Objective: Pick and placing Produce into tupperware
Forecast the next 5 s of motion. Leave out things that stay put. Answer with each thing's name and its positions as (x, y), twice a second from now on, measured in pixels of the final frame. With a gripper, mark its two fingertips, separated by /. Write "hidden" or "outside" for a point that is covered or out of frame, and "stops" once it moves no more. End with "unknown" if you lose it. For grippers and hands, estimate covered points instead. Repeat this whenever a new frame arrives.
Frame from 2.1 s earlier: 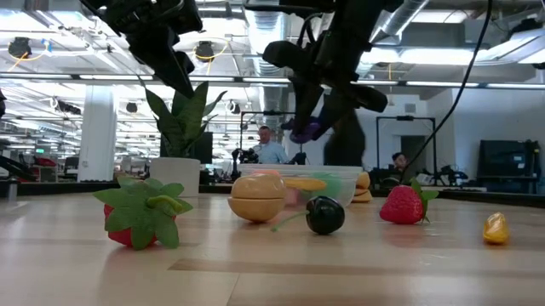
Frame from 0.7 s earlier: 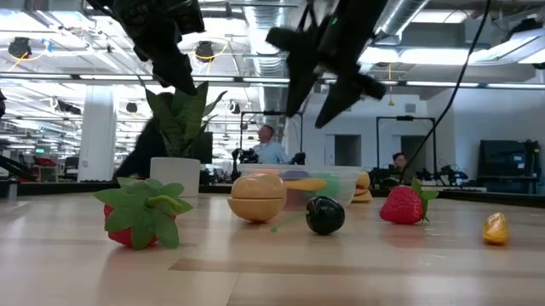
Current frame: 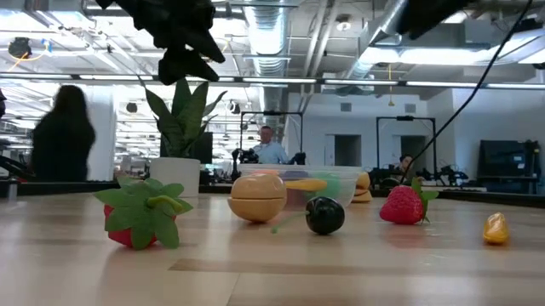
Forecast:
robot's left gripper: (218, 78)/(223, 62) (134, 31)/outside outside outside outside outside outside outside outside outside outside
robot's right gripper: (396, 36)/(408, 39) (520, 16)/(513, 36) outside/(537, 52) outside/(537, 55) (536, 34)/(530, 57) stops

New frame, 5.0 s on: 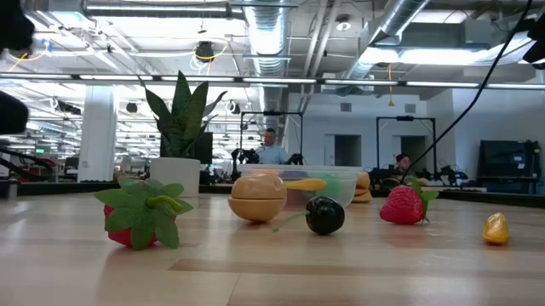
purple grape bunch: hidden (2, 180) (131, 150) (228, 121) (276, 111) (276, 115) (277, 118) (280, 131) (280, 153) stops
robot's left gripper: outside outside (142, 172)/(124, 172) (242, 126)/(243, 126) (277, 122)/(288, 116) (273, 127)/(291, 117) (276, 128)/(293, 118) (285, 143)/(303, 135) (279, 160)/(298, 153) (278, 164)/(297, 158) (279, 164)/(297, 158)
robot's right gripper: (534, 37)/(529, 58) (534, 37)/(529, 58) (534, 37)/(529, 58) (525, 53)/(523, 68) (513, 67)/(515, 78) stops

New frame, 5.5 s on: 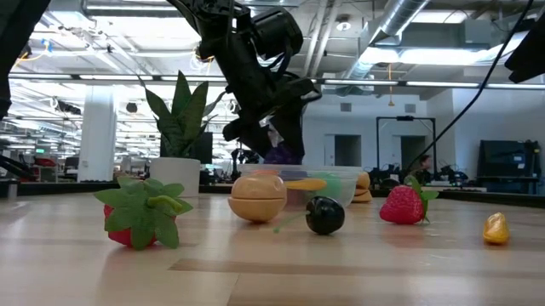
robot's left gripper: (278, 165)/(300, 156) (263, 169)/(286, 163) (281, 143)/(302, 135) (301, 95)/(316, 74) (233, 80)/(220, 38) (172, 81)/(136, 70) (25, 161)/outside (21, 169)/outside (115, 145)/(90, 139) (117, 146)/(88, 138) (110, 149)/(81, 144)
robot's right gripper: (509, 68)/(513, 79) (510, 67)/(513, 79) (510, 67)/(514, 79) (519, 66)/(520, 79) (536, 97)/(533, 100) (496, 87)/(489, 102) outside/(499, 101) outside/(480, 149) outside/(469, 151) (528, 145)/(453, 158) (536, 193)/(467, 195)

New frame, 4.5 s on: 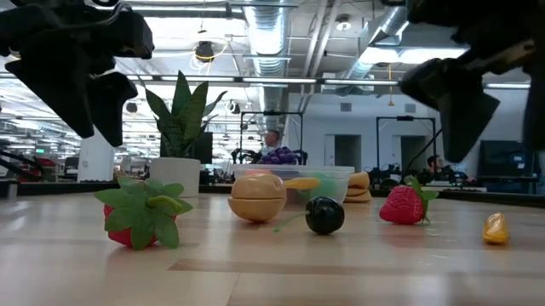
long yellow toy vegetable: (496, 229) (496, 229) (505, 228) (522, 228) (526, 228) (530, 229) (534, 224) (533, 184) (504, 114) (424, 103) (347, 111)
robot's left gripper: (117, 146)/(88, 138) (110, 149)/(81, 144) (112, 148)/(86, 144) (111, 148)/(86, 144) (111, 148)/(87, 144) (115, 147)/(92, 143) (117, 147)/(94, 144) (121, 145)/(99, 143) (121, 145)/(99, 143) (125, 144)/(104, 142) (133, 140)/(117, 138)
robot's right gripper: (528, 145)/(453, 158) (536, 193)/(467, 195) (525, 214)/(472, 212) outside/(495, 238) outside/(514, 243) outside/(532, 247) outside/(543, 235) (534, 185)/(534, 185) (471, 115)/(471, 115) (403, 101)/(403, 101) (334, 108)/(334, 108)

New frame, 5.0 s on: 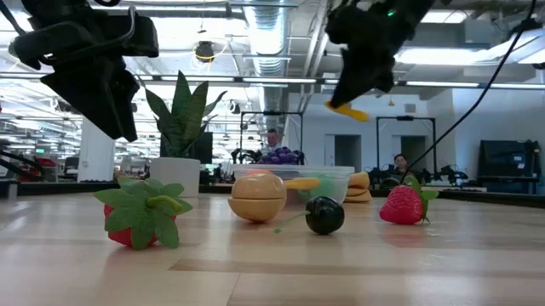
long yellow toy vegetable: (347, 111) (338, 124) (330, 138) (326, 154) (327, 176) (328, 184) stops
robot's left gripper: (133, 140)/(117, 138) (138, 138)/(126, 138) (139, 137)/(128, 138) (138, 137)/(127, 138) (138, 137)/(127, 138) (139, 137)/(128, 138) (151, 131)/(142, 126) (198, 83)/(190, 55) (178, 44)/outside (173, 93)/(93, 12) (170, 170)/(65, 136)
robot's right gripper: (334, 108)/(334, 108) (321, 116)/(321, 116) (313, 141)/(313, 141) (313, 142)/(313, 142) (310, 140)/(316, 143) (309, 105)/(317, 112) (332, 65)/(334, 72) (386, 69)/(384, 73) (509, 57)/(501, 60) outside outside

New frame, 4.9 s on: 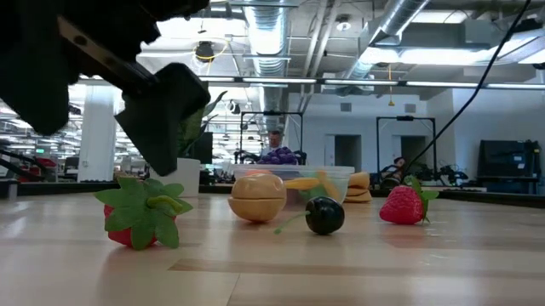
red strawberry with green leaves: (141, 214) (145, 214) (148, 213) (152, 213) (154, 213) (163, 212) (172, 210) (178, 205) (185, 183) (193, 161) (197, 146)
robot's left gripper: (164, 169)/(50, 129) (183, 185)/(91, 167) (187, 200)/(104, 201) (193, 221)/(104, 236) (189, 221)/(119, 233) (188, 222)/(136, 230) (182, 223)/(145, 228) (188, 211)/(159, 210) (190, 190)/(161, 187) (197, 173)/(172, 171) (191, 158)/(172, 161)

